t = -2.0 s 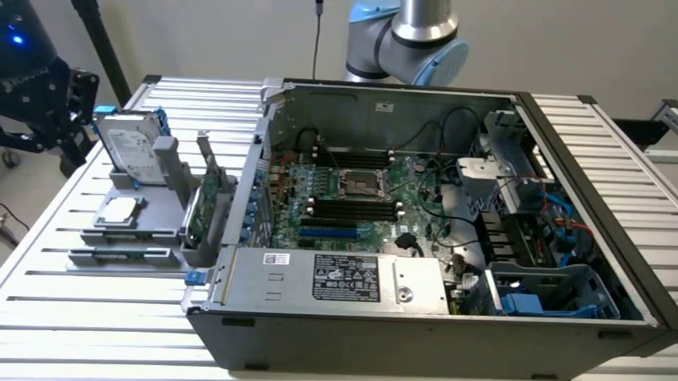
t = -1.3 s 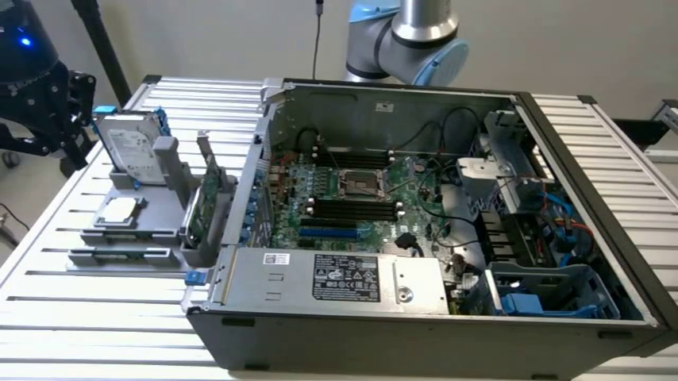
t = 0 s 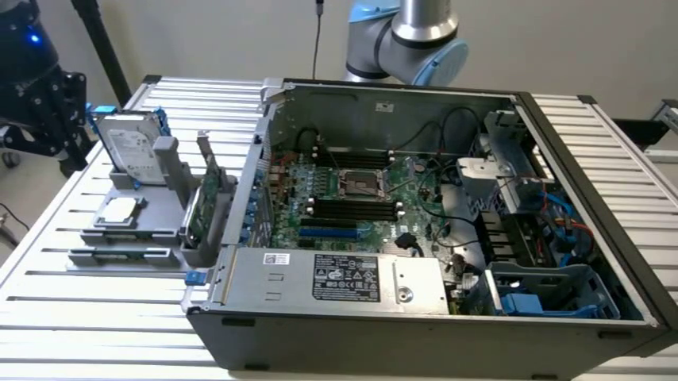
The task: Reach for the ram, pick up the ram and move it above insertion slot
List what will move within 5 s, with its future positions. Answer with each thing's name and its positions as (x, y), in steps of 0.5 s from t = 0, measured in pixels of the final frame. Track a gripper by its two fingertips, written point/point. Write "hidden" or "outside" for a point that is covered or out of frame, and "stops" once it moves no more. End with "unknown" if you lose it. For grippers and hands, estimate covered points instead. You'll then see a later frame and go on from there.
gripper: (77, 166)/(76, 167) (77, 167)/(77, 167) (77, 167)/(77, 167) (77, 167)/(77, 167) (77, 167)/(77, 167) (77, 167)/(77, 167) (76, 168)/(76, 168) (79, 165)/(72, 174) (84, 163)/(70, 182) (88, 167)/(72, 190) (90, 174)/(75, 197)

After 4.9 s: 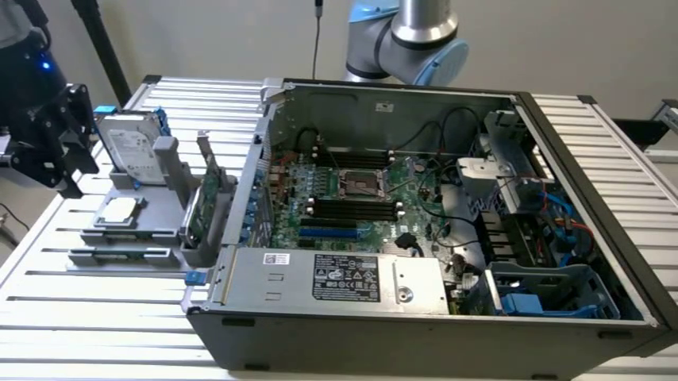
gripper: (90, 173)/(74, 195) (92, 179)/(77, 202) (96, 184)/(81, 207) (100, 190)/(85, 213) (102, 197)/(87, 220) (105, 204)/(90, 227) (109, 209)/(95, 232) (112, 214)/(99, 237) (115, 218)/(103, 241) (117, 222)/(106, 245) (119, 226)/(108, 249)

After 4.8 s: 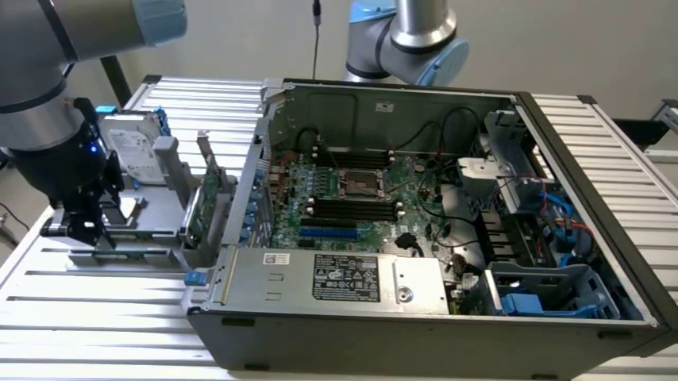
gripper: (118, 225)/(108, 248) (119, 229)/(108, 252) (120, 233)/(110, 255) (123, 236)/(112, 259) (126, 238)/(116, 260) (130, 238)/(121, 260) (131, 241)/(122, 263) (131, 243)/(121, 265) (130, 244)/(120, 266) (130, 245)/(120, 267) (130, 251)/(125, 263)

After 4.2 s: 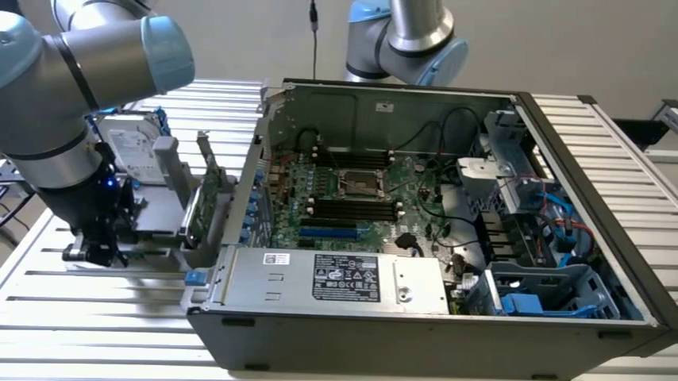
green RAM stick: (123, 256) (123, 256) (123, 256) (123, 256) (123, 256) (123, 256) (122, 255) (120, 251) (115, 243) (109, 234) (103, 224)
gripper: (130, 245)/(120, 267) (130, 247)/(122, 266) (129, 252)/(126, 261) (129, 253)/(126, 260) (127, 256)/(126, 258) (127, 256)/(126, 258) (126, 255)/(125, 257) (124, 252)/(123, 254) (119, 244)/(118, 246) (112, 235)/(111, 237) (106, 225)/(105, 227)

